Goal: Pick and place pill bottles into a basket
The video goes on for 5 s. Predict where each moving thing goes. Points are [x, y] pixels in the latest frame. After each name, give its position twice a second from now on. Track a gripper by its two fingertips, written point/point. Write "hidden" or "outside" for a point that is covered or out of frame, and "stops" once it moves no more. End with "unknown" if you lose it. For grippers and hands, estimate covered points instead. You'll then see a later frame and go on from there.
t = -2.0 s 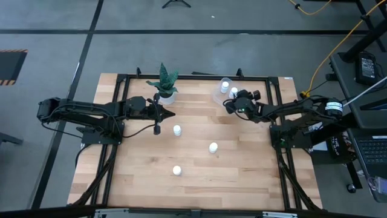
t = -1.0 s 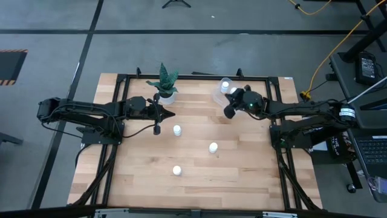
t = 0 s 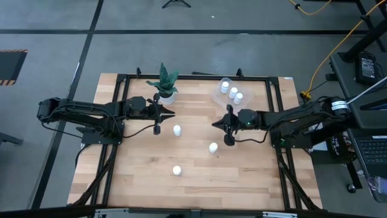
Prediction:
robot's left gripper: [175, 113]/[175, 115] [173, 112]/[173, 121] [168, 122]/[167, 131] [166, 126]/[166, 135] [171, 130]/[172, 139] [177, 130]/[179, 139] [180, 130]/[181, 138] [181, 131]/[182, 137] [182, 134]/[182, 140] [178, 130]/[177, 136] [180, 126]/[179, 132]

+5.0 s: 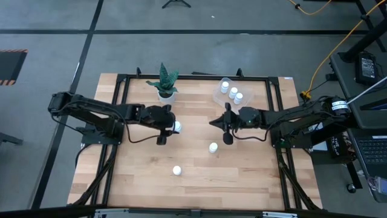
white pill bottle: [176, 127] [178, 126] [187, 126] [195, 125] [196, 123] [197, 123] [199, 121] [202, 119] [204, 117] [210, 114] [221, 98]
robot's left gripper: [180, 126]/[179, 132] [180, 125]/[179, 131] [189, 124]/[188, 130] [197, 124]/[196, 130] [198, 120]/[197, 126] [198, 121]/[197, 127] [199, 121]/[197, 128] [200, 120]/[198, 129] [194, 119]/[192, 129] [182, 119]/[181, 123] [180, 117]/[180, 117]
robot's right gripper: [210, 124]/[210, 123] [207, 124]/[207, 118] [207, 126]/[207, 114] [207, 129]/[207, 117] [197, 128]/[197, 115] [195, 127]/[195, 116] [196, 127]/[196, 118] [196, 125]/[196, 119] [200, 125]/[200, 118] [208, 118]/[209, 112] [217, 101]/[220, 96]

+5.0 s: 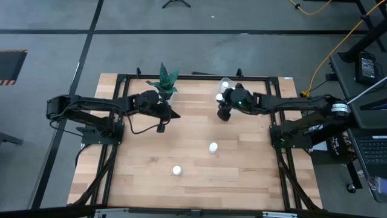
white pill bottle: [221, 98] [222, 90] [223, 91] [222, 94] stops
robot's right gripper: [217, 101]/[220, 96] [219, 92]/[222, 88] [220, 93]/[223, 89] [219, 95]/[223, 92] [218, 95]/[221, 92] [216, 97]/[222, 91] [214, 96]/[220, 89] [216, 113]/[219, 104] [222, 132]/[222, 131] [226, 144]/[226, 144] [226, 144]/[226, 144]

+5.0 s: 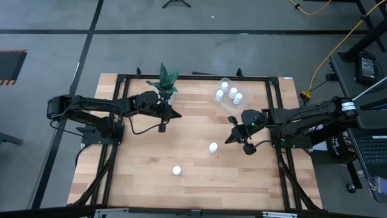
robot's right gripper: [226, 144]/[226, 144] [226, 144]/[226, 144] [226, 144]/[226, 144] [229, 152]/[229, 152] [221, 152]/[221, 152] [219, 146]/[219, 141] [218, 149]/[220, 138] [214, 152]/[216, 142] [212, 154]/[214, 143] [212, 152]/[213, 142] [212, 150]/[213, 144]

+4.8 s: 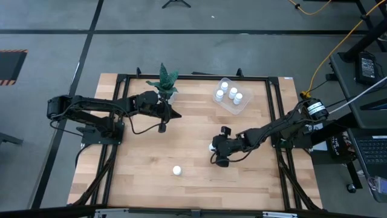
white pill bottle: [213, 148] [215, 142] [217, 136] [220, 130] [227, 119] [228, 111] [229, 107] [229, 104] [230, 101] [229, 100] hidden
robot's right gripper: [212, 150]/[213, 144] [212, 149]/[213, 144] [213, 141]/[214, 136] [219, 133]/[220, 127] [225, 122]/[226, 116] [226, 114]/[228, 108] [227, 109]/[229, 103] [229, 103]/[231, 98] [229, 99]/[233, 95] [225, 99]/[228, 95] [225, 100]/[228, 96]

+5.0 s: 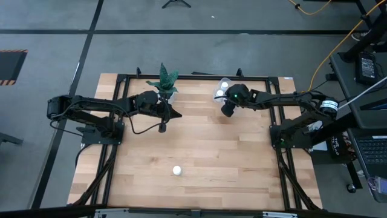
robot's left gripper: [182, 116]/[182, 116] [182, 116]/[182, 116] [182, 116]/[182, 116] [182, 116]/[182, 116] [182, 116]/[182, 116] [182, 116]/[182, 116] [182, 115]/[182, 117] [183, 117]/[182, 123] [182, 125]/[179, 136] [170, 142]/[166, 152] [168, 151]/[164, 161]
robot's right gripper: [225, 100]/[228, 96] [225, 101]/[229, 97] [225, 102]/[229, 97] [226, 98]/[230, 92] [228, 102]/[230, 98] [224, 117]/[225, 117] [223, 122]/[223, 121] stops

